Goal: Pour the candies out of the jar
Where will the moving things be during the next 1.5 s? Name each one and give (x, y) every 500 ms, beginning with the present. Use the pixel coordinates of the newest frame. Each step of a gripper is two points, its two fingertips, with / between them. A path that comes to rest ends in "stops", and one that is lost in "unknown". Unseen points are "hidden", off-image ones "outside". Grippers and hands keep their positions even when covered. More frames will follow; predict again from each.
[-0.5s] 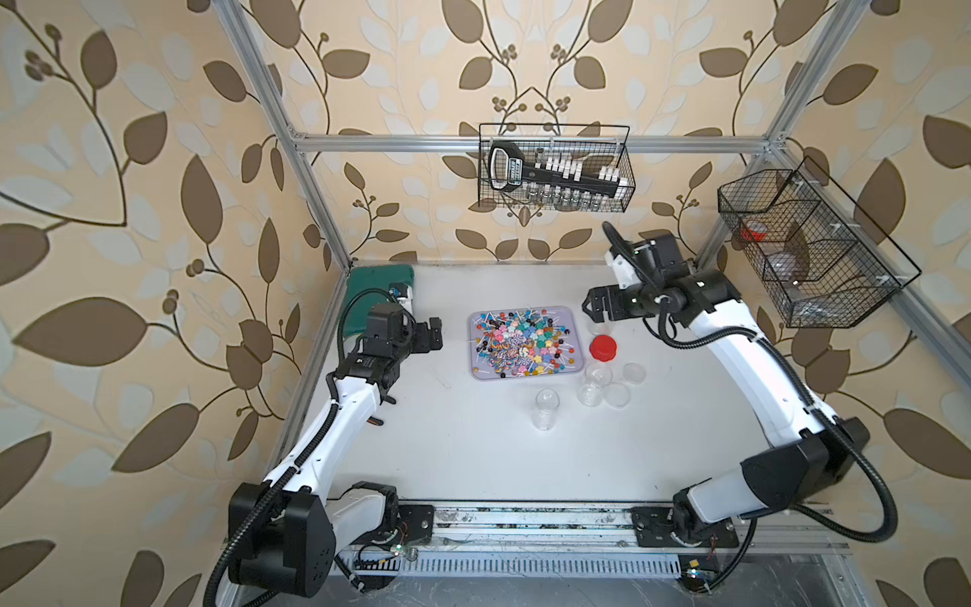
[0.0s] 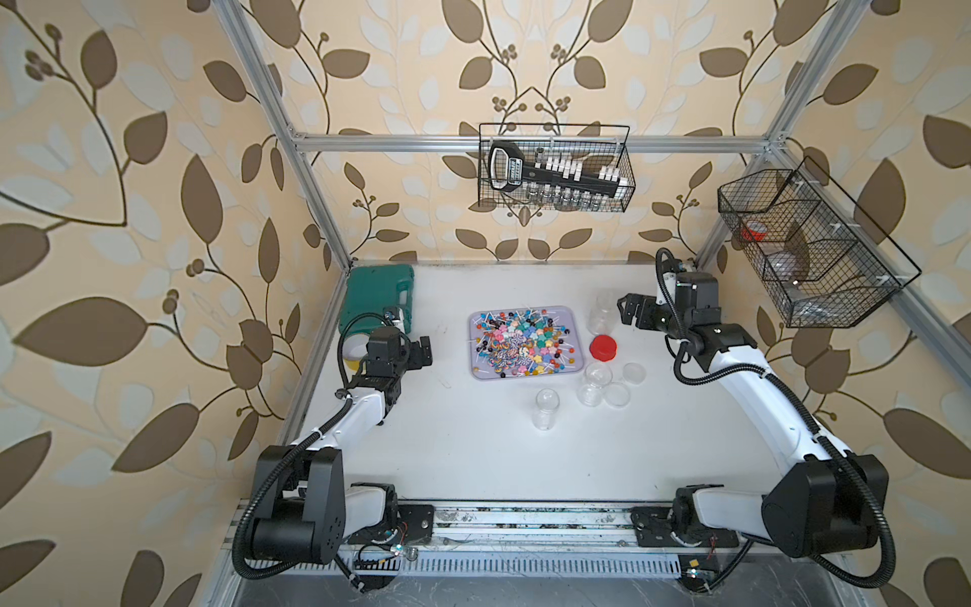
robot's left gripper: (387, 344)/(425, 340) (395, 341)/(431, 341) (401, 359)/(436, 360) (400, 356)/(435, 356)
robot's right gripper: (619, 303)/(657, 307) (622, 335)/(659, 334) (632, 341)/(670, 342) (632, 346)/(670, 347)

